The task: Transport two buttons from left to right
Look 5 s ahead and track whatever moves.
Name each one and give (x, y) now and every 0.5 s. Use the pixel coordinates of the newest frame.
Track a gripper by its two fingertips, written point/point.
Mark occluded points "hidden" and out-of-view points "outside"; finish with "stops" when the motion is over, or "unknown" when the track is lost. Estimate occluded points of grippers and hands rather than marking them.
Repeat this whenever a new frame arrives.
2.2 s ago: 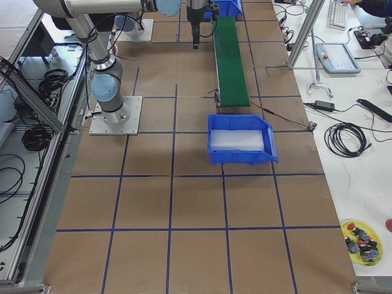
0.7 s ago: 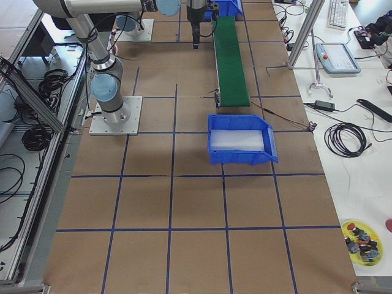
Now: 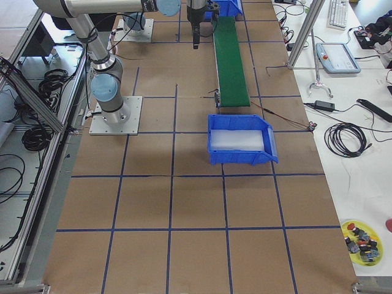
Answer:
robot's left gripper: outside outside outside outside outside/(207, 4) (208, 1)/(208, 7) (208, 4)/(208, 10) (208, 6)/(208, 9) outside outside outside

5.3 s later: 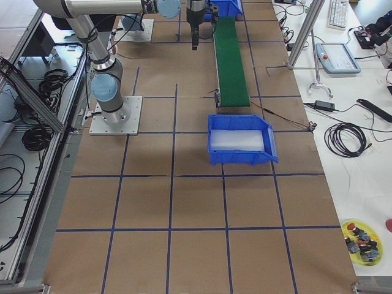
yellow-capped push button: hidden (226, 15) (227, 19) (228, 24) (228, 27) (228, 30) (229, 32) (229, 34) (229, 36) (229, 38) (230, 41)
robot's left gripper: outside (226, 10)/(226, 13) (227, 19)/(228, 23) (228, 22)/(228, 26) (227, 12)/(228, 19) outside/(223, 3) outside outside outside outside outside/(224, 1)

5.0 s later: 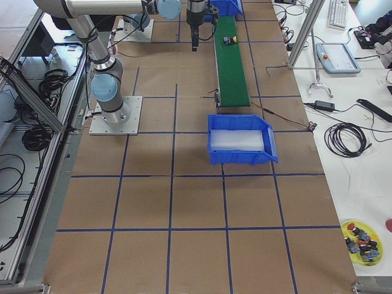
yellow-capped push button: (230, 40) (230, 43) (231, 45) (231, 47) (231, 50) (232, 52) (232, 54) (232, 57) (233, 59) (233, 61) (234, 64)
robot's left gripper: outside/(224, 1) (223, 2)/(223, 8) (223, 3)/(223, 9) (224, 6)/(224, 8) (225, 3)/(225, 5) outside outside outside outside (223, 6)/(224, 9) (223, 14)/(224, 16)
robot's right gripper: (194, 39)/(194, 51) (194, 39)/(195, 52) (197, 40)/(198, 52) (206, 40)/(207, 52) (211, 41)/(212, 53) (215, 42)/(217, 54) (219, 43)/(221, 55) (219, 43)/(221, 55) (219, 44)/(220, 56) (219, 45)/(221, 57) (228, 50)/(230, 62)

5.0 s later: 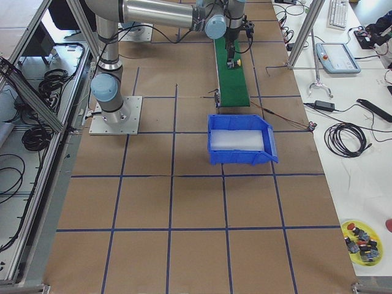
yellow-capped push button: (234, 64) (234, 67) (235, 69) (235, 72) (236, 74) (237, 76) (237, 76) (239, 91) (240, 108) (238, 123) (231, 137)
robot's left gripper: (223, 14)/(224, 16) (225, 16)/(225, 19) (224, 16)/(225, 20) (224, 5)/(226, 12) outside/(218, 2) outside stops
robot's right gripper: (227, 49)/(229, 62) (238, 52)/(240, 64) (239, 56)/(240, 68) (235, 60)/(235, 72) (236, 65)/(236, 77) (237, 70)/(238, 81) (237, 75)/(237, 80) (242, 77)/(243, 82) (246, 102)/(248, 108) (240, 126)/(242, 133) (231, 136)/(233, 142)

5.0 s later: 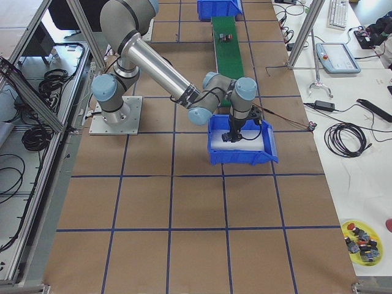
red-capped push button: (225, 37) (226, 40) (226, 42) (227, 45) (227, 47) (227, 49) (228, 52) (229, 54) (229, 57) (229, 59) (229, 62)
robot's right gripper: (232, 135)/(233, 142) (227, 138)/(228, 145) (229, 137)/(231, 147) (234, 130)/(237, 145) (234, 113)/(236, 128) (239, 76)/(240, 89) (235, 47)/(236, 58) (232, 44)/(233, 55) (232, 44)/(233, 55) stops

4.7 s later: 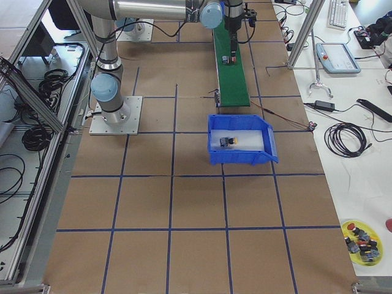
red-capped push button: (229, 60) (230, 63) (230, 65) (230, 68) (230, 70) (231, 73) (234, 75) (237, 75) (242, 79) (250, 103) (258, 126)
robot's right gripper: (232, 45)/(233, 56) (232, 48)/(233, 59) (233, 49)/(233, 60) (237, 53)/(237, 64) (236, 60)/(237, 71) (233, 67)/(233, 78) (229, 72)/(228, 82) (228, 75)/(228, 80) (238, 76)/(238, 81) (254, 99)/(256, 105) (253, 124)/(254, 131)

